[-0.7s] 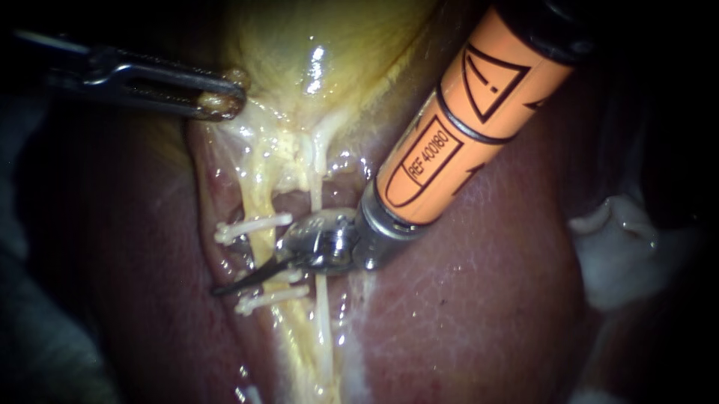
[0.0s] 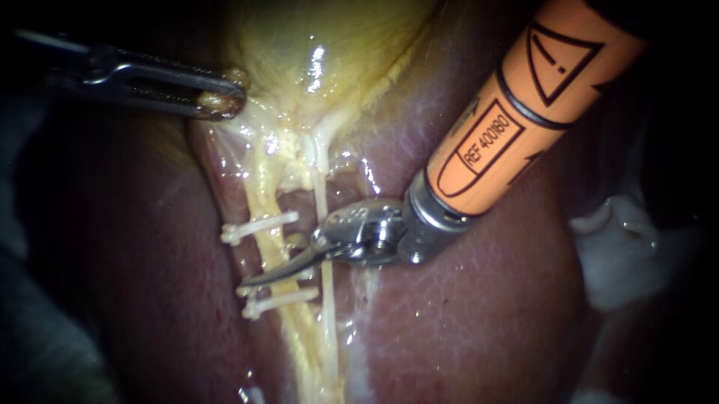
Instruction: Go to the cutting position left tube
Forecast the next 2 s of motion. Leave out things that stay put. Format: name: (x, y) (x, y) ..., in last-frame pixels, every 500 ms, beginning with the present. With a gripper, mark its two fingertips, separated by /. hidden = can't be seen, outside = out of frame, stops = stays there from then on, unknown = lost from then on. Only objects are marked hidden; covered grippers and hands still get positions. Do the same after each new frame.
right gripper: (238, 286)/(258, 252) (250, 302)/(254, 255) (236, 309)/(222, 259) (222, 316)/(195, 264) (216, 326)/(185, 271)

